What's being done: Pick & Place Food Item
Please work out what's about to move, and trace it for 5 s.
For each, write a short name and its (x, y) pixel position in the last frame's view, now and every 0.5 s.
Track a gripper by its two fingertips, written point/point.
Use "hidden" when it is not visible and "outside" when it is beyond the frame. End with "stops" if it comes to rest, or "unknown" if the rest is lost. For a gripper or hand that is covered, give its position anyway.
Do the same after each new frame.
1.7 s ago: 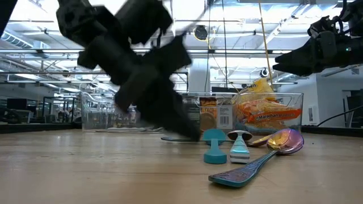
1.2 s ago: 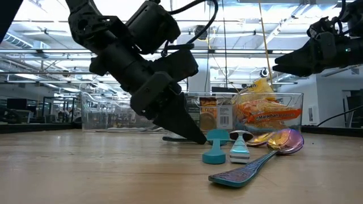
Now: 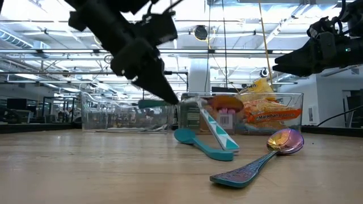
iridescent metal spoon: (192, 104) (187, 97) (181, 91) (174, 78) (160, 71) (138, 76) (133, 102) (132, 117) (129, 126) stops
teal plastic spoon: (203, 146) (203, 146) (203, 146) (180, 144) (162, 143) stops
steel spoon with white and teal handle: (213, 125) (212, 121) (210, 118) (216, 130) (219, 140) (213, 142) stops
robot's left gripper: (177, 102)/(177, 102) (170, 91)/(170, 91) (168, 87)/(168, 87) (167, 86)/(167, 86) (151, 45)/(151, 45) (126, 71)/(126, 71) (128, 101)/(128, 101) (126, 113)/(126, 113) (132, 101)/(135, 100) (155, 50)/(154, 39) (167, 61)/(163, 46)

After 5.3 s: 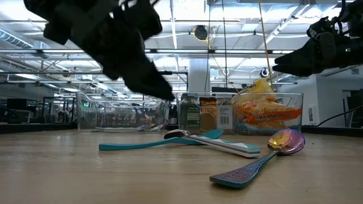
teal plastic spoon: (161, 142) (163, 141) (166, 140) (163, 127) (157, 103) (153, 77) (140, 46) (128, 52) (120, 82) (116, 100) (115, 107)
steel spoon with white and teal handle: (212, 143) (212, 143) (212, 143) (203, 118) (187, 117) (182, 132) (181, 135) stops
robot's left gripper: (175, 97)/(171, 88) (177, 147)/(178, 150) (163, 157)/(163, 159) (169, 140)/(169, 140) (171, 103)/(171, 102) (168, 86)/(168, 85) (154, 34)/(154, 32) (135, 53)/(135, 53) (132, 85)/(132, 85) (124, 100)/(125, 100) (126, 110)/(127, 109)

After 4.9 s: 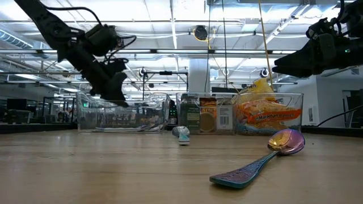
teal plastic spoon: (115, 105) (116, 115) (118, 125) stops
steel spoon with white and teal handle: (181, 135) (181, 135) (181, 135) (181, 135) (181, 135) (182, 136) (166, 136) (143, 135) stops
robot's left gripper: (127, 105)/(128, 105) (127, 111)/(128, 111) (124, 110)/(129, 110) (145, 80)/(150, 75) (165, 54)/(169, 40) (198, 110)/(209, 101) (162, 150)/(168, 146) (143, 102)/(144, 96) (156, 92)/(163, 90) (147, 113)/(156, 114) (153, 116)/(163, 114)

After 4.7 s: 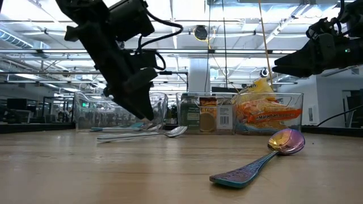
steel spoon with white and teal handle: (142, 135) (142, 135) (142, 135) (142, 135) (144, 134) (144, 126) (140, 87) (125, 60) (124, 82) (129, 98) (125, 106)
robot's left gripper: (143, 117)/(152, 118) (155, 114)/(165, 111) (157, 128)/(167, 129) (157, 137)/(163, 139) (160, 140)/(161, 140) (160, 135)/(161, 135) (157, 84)/(158, 84) (140, 60)/(140, 60) (138, 82)/(138, 82) (141, 97)/(142, 97) (139, 105)/(140, 105)

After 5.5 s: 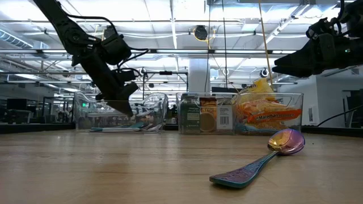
steel spoon with white and teal handle: (120, 114) (118, 118) (111, 125) stops
robot's left gripper: (131, 115)/(132, 115) (131, 115)/(132, 115) (131, 113)/(134, 113) (157, 54)/(159, 48) (189, 6)/outside (262, 79)/(266, 55) (273, 133)/(282, 119) (276, 133)/(284, 119) (219, 1)/outside outside (128, 2)/outside
robot's right gripper: (275, 63)/(273, 70) (275, 63)/(273, 70) (275, 63)/(273, 70) (275, 63)/(273, 70) (275, 63)/(273, 70) (275, 63)/(273, 70) (275, 63)/(273, 70) (275, 64)/(273, 71) (275, 64)/(273, 70) (273, 64)/(273, 63) (273, 36)/(272, 59)

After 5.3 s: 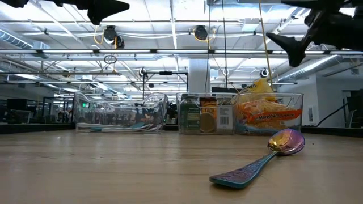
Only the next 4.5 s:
iridescent metal spoon: (260, 159) (260, 159) (260, 159) (259, 152) (255, 158) (255, 158) (227, 113) (200, 68) (181, 42) (182, 58)
robot's left gripper: (130, 5)/outside (131, 8)/outside (131, 13)/outside (133, 16)/outside (134, 18)/(133, 2) (134, 18)/(133, 2) (134, 18)/(133, 2) (134, 18)/(133, 2) (151, 29)/(151, 10) (178, 57)/(182, 41)
robot's right gripper: (281, 14)/(268, 44) outside/(254, 14) (287, 24)/(265, 74) (290, 93)/(280, 126) (300, 116)/(295, 145) (302, 133)/(300, 144) (290, 128)/(289, 128) (251, 39)/(251, 39) (224, 43)/(224, 43) (220, 53)/(220, 53)

